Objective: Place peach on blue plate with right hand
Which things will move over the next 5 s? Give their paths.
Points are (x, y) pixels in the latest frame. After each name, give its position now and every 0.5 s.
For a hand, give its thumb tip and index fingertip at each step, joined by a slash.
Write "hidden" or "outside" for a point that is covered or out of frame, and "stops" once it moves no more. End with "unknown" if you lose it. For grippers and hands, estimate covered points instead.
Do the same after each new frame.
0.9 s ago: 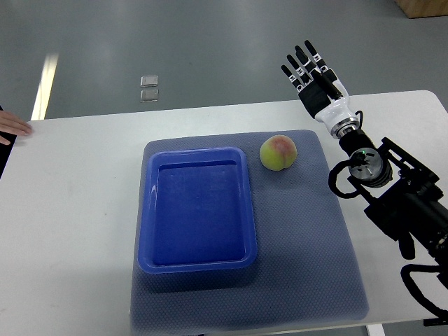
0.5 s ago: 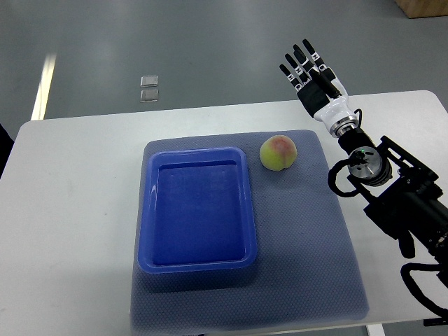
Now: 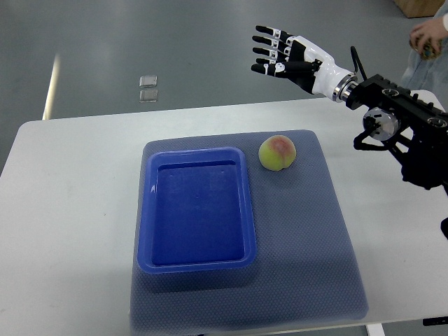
yellow-red peach: (278, 153) (278, 153) (278, 153) (277, 153) (279, 125) (280, 98) (248, 107) (182, 165) (200, 182) (203, 190) (203, 191)
black and white robot hand: (253, 68)/(257, 28) (278, 146)/(244, 114) (281, 160)/(249, 130) (286, 168)/(256, 140) (289, 142)/(257, 114) (292, 116)/(257, 88) (260, 124)/(226, 97) (193, 180)/(163, 155) (209, 196)/(184, 171) (217, 202)/(184, 173) (224, 135)/(205, 93)

